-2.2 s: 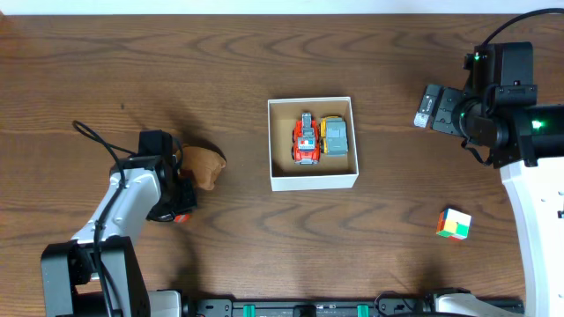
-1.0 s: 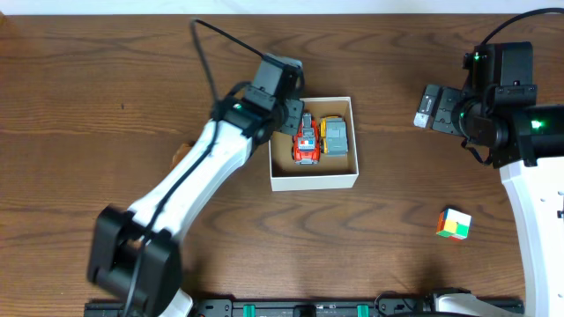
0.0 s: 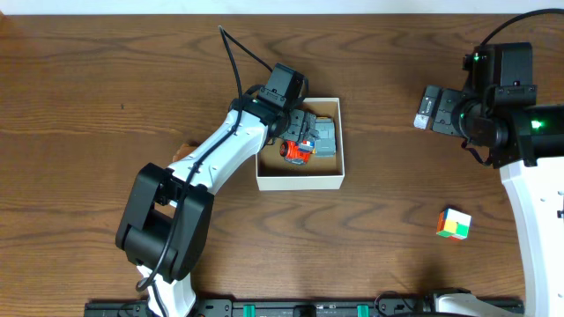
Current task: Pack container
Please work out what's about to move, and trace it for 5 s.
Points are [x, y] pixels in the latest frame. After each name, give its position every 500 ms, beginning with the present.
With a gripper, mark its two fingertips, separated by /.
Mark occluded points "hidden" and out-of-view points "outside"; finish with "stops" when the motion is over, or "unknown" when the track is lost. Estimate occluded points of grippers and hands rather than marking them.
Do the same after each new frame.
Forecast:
red ball: hidden [271, 137] hidden hidden hidden hidden [276, 126] stops
robot's left gripper: [274, 118]/[300, 126] [273, 105]/[301, 113] [265, 142]/[268, 143] [265, 145]/[266, 145] [275, 138]/[275, 138] [275, 133]/[276, 133] [220, 134]/[221, 134] [130, 164]/[179, 152] stops
robot's right gripper: [423, 104]/[474, 117] [423, 105]/[474, 117] [423, 106]/[474, 118] [423, 106]/[474, 117] [423, 107]/[474, 118] [423, 108]/[474, 119] [422, 122]/[473, 132] [410, 180]/[453, 200] [448, 189]/[485, 219] [435, 204]/[470, 232] [441, 209]/[462, 224]

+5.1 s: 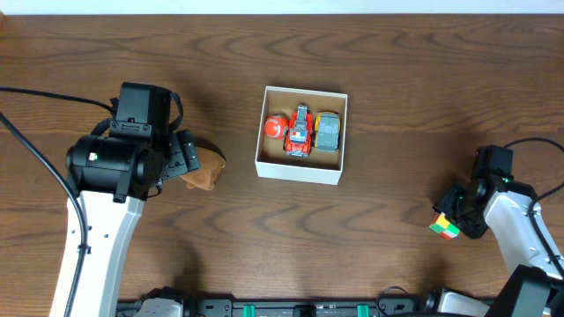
red ball: [276, 126] [276, 126] [276, 126] [276, 126] [276, 126] [276, 130] [278, 134] stops
multicolored puzzle cube: [447, 224] [444, 222] hidden hidden [313, 153] [323, 162] [329, 165] stops
robot's left gripper: [129, 165]/[181, 153] [129, 165]/[181, 153] [129, 166]/[181, 153] [131, 166]/[183, 153] [131, 166]/[183, 153] [131, 166]/[183, 153] [131, 166]/[183, 153] [131, 166]/[183, 153] [130, 170]/[183, 157] [149, 173]/[193, 147] [184, 177]/[211, 143]
robot's right gripper: [442, 209]/[461, 224] [443, 209]/[460, 222] [423, 167]/[442, 175] [325, 119]/[348, 116] [304, 141]/[325, 142] [310, 153]/[330, 156] [322, 158]/[342, 162] [313, 152]/[343, 158] [315, 117]/[352, 119] [420, 97]/[469, 115] [418, 113]/[465, 127]

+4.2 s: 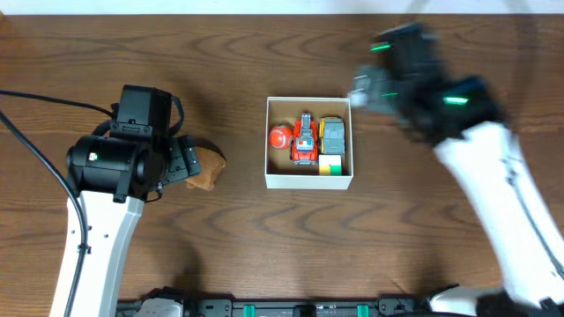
brown plush toy: [201, 166] [201, 166] [201, 166] [201, 167] [200, 172] [201, 168] [223, 143] hidden hidden [298, 164] [298, 165]
robot's left gripper: [130, 173]/[182, 159] [168, 168]/[201, 133] [186, 184]/[211, 152] [184, 184]/[207, 152] [187, 186]/[207, 163] [195, 176]/[204, 166] [208, 146]/[220, 140] [266, 123]/[271, 137] [285, 129]/[285, 142] [292, 146]/[291, 158] [290, 155]/[290, 166]
robot's right gripper: [371, 82]/[421, 96] [417, 110]/[464, 126] [421, 114]/[469, 128] stops

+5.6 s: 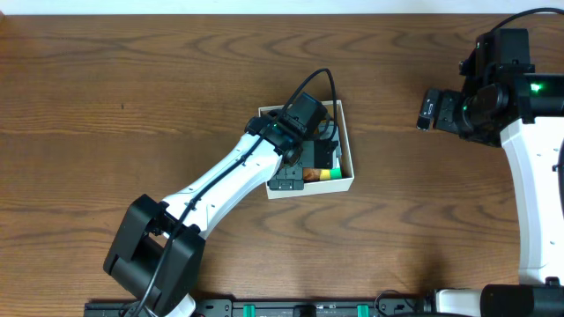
brown plush toy: [297, 170] [296, 170] [296, 170] [295, 170] [293, 171] [293, 171] [293, 176] [293, 182] [289, 187] stops
white cardboard box: [306, 150] [306, 150] [306, 150] [306, 150] [306, 150] [306, 150] [304, 153] [303, 157] [300, 161] stops
red toy fire truck: hidden hidden hidden hidden [302, 144] [302, 144] hidden hidden hidden hidden [290, 155]
gray and yellow toy truck: [328, 139] [328, 139] [328, 139] [328, 139] [328, 139] [328, 139] [326, 141] [324, 143] [319, 147] stops
robot's left gripper: [291, 139]/[290, 180] [289, 131]/[291, 175] [284, 136]/[289, 180] [286, 145]/[290, 156] [290, 154]/[290, 154] [291, 162]/[292, 163] [291, 170]/[292, 171] [315, 188]/[315, 189] [308, 176]/[308, 176] [278, 194]/[279, 194] [282, 194]/[282, 194]
robot's right gripper: [422, 117]/[470, 130] [422, 117]/[470, 130] [422, 117]/[470, 130] [418, 124]/[466, 136] stops

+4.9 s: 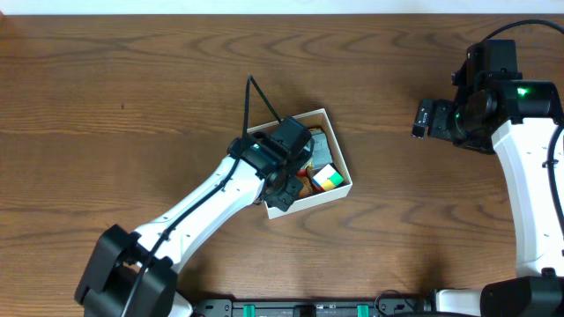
brown plush toy: [288, 189] [288, 189] [288, 189] [288, 189] [288, 189] [289, 187] [286, 182] [282, 179] stops
gray and yellow toy truck: [316, 148] [316, 148] [316, 148] [316, 148] [316, 148] [322, 150] stops
robot's left gripper: [281, 193]/[282, 194] [281, 195]/[282, 195] [249, 158]/[281, 180] [209, 139]/[210, 139] [229, 141]/[229, 141] [250, 137]/[251, 137] [261, 137]/[261, 138] [206, 120]/[235, 122] [154, 112]/[202, 109] [129, 134]/[183, 130] [133, 192]/[186, 190]
robot's right gripper: [417, 126]/[464, 139] [417, 126]/[464, 139] [415, 126]/[463, 135] [424, 127]/[424, 127] [382, 148]/[382, 148] [352, 180]/[352, 180] [347, 183]/[349, 182] [351, 141]/[392, 131] [383, 83]/[430, 82] [429, 102]/[486, 113] [434, 171]/[485, 186]

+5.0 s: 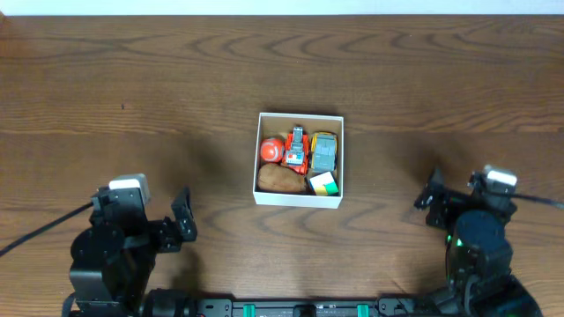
robot's left gripper: [133, 192]/[186, 190] [138, 206]/[190, 203] [138, 206]/[190, 203] [138, 206]/[190, 203] [138, 206]/[190, 203] [138, 206]/[190, 203] [138, 206]/[190, 203] [138, 206]/[190, 203] [138, 206]/[190, 203] [137, 208]/[190, 206] [140, 190]/[189, 187]
robot's right gripper: [434, 171]/[485, 186] [431, 187]/[480, 202] [431, 187]/[480, 202] [431, 187]/[480, 202] [436, 191]/[484, 206] [400, 182]/[449, 174] [399, 182]/[448, 173] [407, 178]/[456, 175] stops

